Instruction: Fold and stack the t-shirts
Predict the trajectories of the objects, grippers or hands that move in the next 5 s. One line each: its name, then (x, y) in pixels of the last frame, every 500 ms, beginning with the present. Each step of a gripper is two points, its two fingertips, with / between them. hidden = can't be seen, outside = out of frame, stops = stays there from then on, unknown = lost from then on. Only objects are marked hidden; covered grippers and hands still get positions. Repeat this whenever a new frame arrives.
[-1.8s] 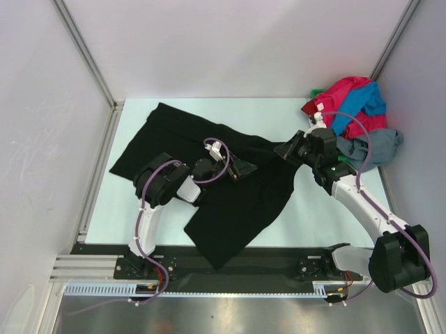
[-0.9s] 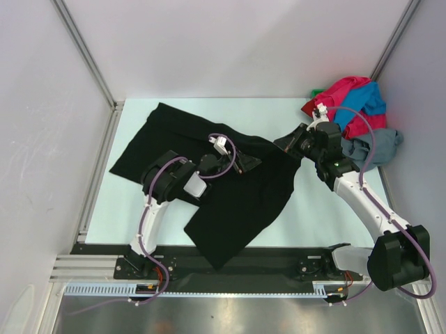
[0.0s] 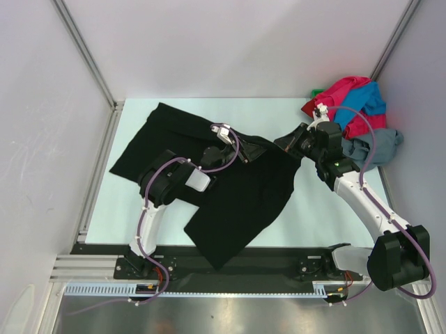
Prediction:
robot's left gripper: (260, 148)/(266, 147) (258, 153)/(258, 153) (253, 158)/(253, 158) (239, 176)/(239, 176) (235, 182)/(235, 182) (220, 182)/(225, 182) (178, 117)/(183, 115) (170, 105)/(174, 102) (167, 111)/(168, 107) (167, 109)/(167, 105) (159, 107)/(161, 102)
robot's right gripper: (276, 141)/(276, 141) (276, 141)/(276, 141) (277, 157)/(277, 157) (270, 172)/(270, 172) (271, 184)/(271, 184) (281, 173)/(292, 179) (287, 146)/(295, 150) (288, 148)/(297, 152) (290, 149)/(293, 150) (301, 152)/(301, 152) (300, 146)/(301, 146)

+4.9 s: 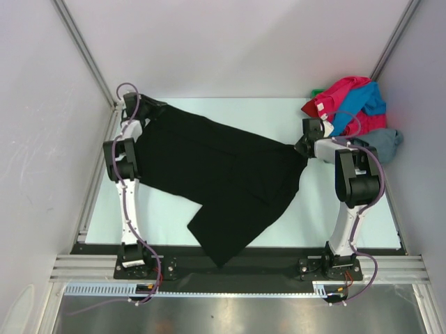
black t-shirt: (214, 173) (220, 169) (225, 166) stops
robot's left gripper: (163, 109)/(165, 104) (136, 103)/(141, 96) (131, 160)/(138, 151) (122, 182)/(128, 175) (117, 177)/(122, 171) (118, 177)/(123, 171) (119, 179)/(123, 174) (122, 176)/(122, 176) (123, 182)/(130, 175) (122, 182)/(129, 176) (120, 181)/(125, 177)
robot's right gripper: (300, 149)/(301, 150) (301, 128)/(303, 129) (295, 125)/(312, 131) (244, 193)/(261, 190) (241, 205)/(256, 200) (243, 204)/(258, 200) (244, 205)/(258, 202) (249, 211)/(265, 209) (262, 219)/(278, 222) (259, 212)/(274, 213) (264, 205)/(279, 207)

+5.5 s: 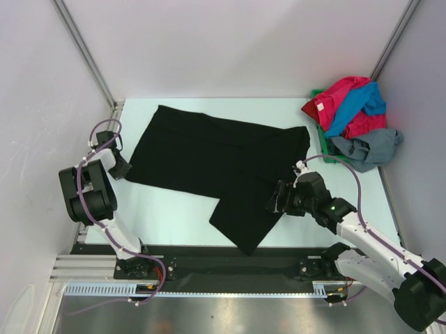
black t-shirt: (225, 166) (225, 166) (225, 166) (225, 166) (225, 166) (225, 171) (224, 173) (225, 166) (226, 159) (226, 154) (227, 154)
robot's left gripper: (124, 177)/(124, 177) (124, 170)/(124, 170) (127, 170)/(127, 170) (128, 169)/(128, 169) (128, 170)/(128, 170) (124, 173)/(124, 173) (116, 174)/(116, 174) (135, 145)/(135, 145) (137, 132)/(137, 132) (140, 129)/(140, 129) (146, 129)/(146, 129)
robot's right gripper: (267, 206)/(282, 208) (267, 227)/(278, 231) (265, 225)/(276, 231) (266, 226)/(273, 231) (267, 226)/(267, 226) (263, 233)/(263, 233) (268, 226)/(268, 226) (288, 187)/(288, 187) (289, 167)/(289, 167) (290, 159)/(290, 159) (291, 161)/(291, 161)

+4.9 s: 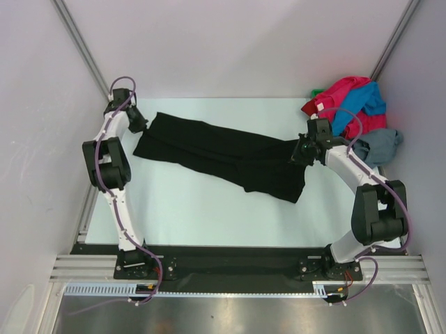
robot's left gripper: (145, 129)/(145, 129) (130, 134)/(142, 127) (130, 160)/(140, 148) (134, 161)/(143, 150) (136, 154)/(139, 151) (135, 155)/(135, 155) (121, 158)/(129, 149) (138, 144)/(146, 135) (143, 139)/(148, 131) (148, 136)/(150, 133) (149, 136)/(150, 134)
robot's right gripper: (291, 161)/(291, 161) (297, 150)/(309, 154) (294, 180)/(310, 189) (287, 194)/(302, 203) (287, 193)/(296, 198) (291, 197)/(291, 197) (293, 183)/(306, 190) (292, 179)/(299, 183) (291, 179)/(296, 181) stops

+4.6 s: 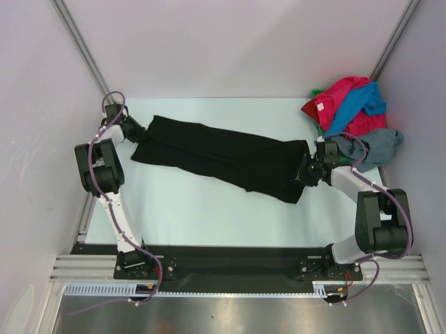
black t-shirt: (226, 157) (226, 157) (226, 157) (226, 156) (226, 156) (226, 156) (226, 161) (225, 167) (223, 171) (224, 168) (225, 164)
robot's left gripper: (148, 136)/(150, 133) (150, 135)/(150, 135) (150, 135)/(150, 135) (150, 133)/(150, 133) (147, 127)/(147, 127) (145, 129)/(145, 129) (136, 142)/(136, 142) (123, 172)/(123, 172) (120, 180)/(120, 180) (129, 164)/(129, 164) (139, 144)/(139, 144)
robot's right gripper: (292, 179)/(295, 181) (292, 181)/(296, 183) (294, 184)/(296, 185) (296, 182)/(296, 182) (298, 175)/(298, 175) (297, 174)/(297, 174) (291, 188)/(291, 188) (284, 223)/(284, 223) (285, 233)/(285, 233) (293, 208)/(293, 208) (294, 181)/(294, 181)

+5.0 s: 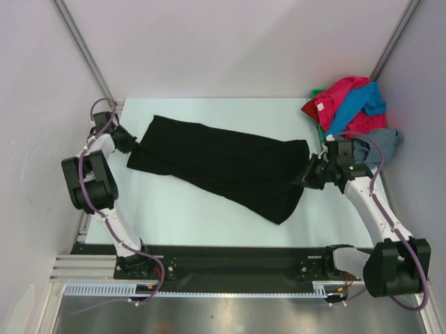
robot's left gripper: (139, 145)/(139, 145) (144, 138)/(144, 138) (144, 140)/(144, 140) (143, 139)/(143, 139) (143, 139)/(143, 139) (143, 139)/(143, 139) (142, 138)/(142, 138) (132, 138)/(141, 129) (128, 162)/(138, 150) (131, 161)/(138, 151) (134, 156)/(135, 154)
robot's right gripper: (294, 182)/(294, 182) (294, 171)/(294, 171) (293, 160)/(293, 160) (291, 147)/(291, 147) (289, 141)/(289, 141) (289, 136)/(289, 136) (287, 132)/(287, 132) (291, 126)/(300, 130) (282, 168)/(299, 175) (282, 186)/(297, 195) (284, 190)/(296, 197)

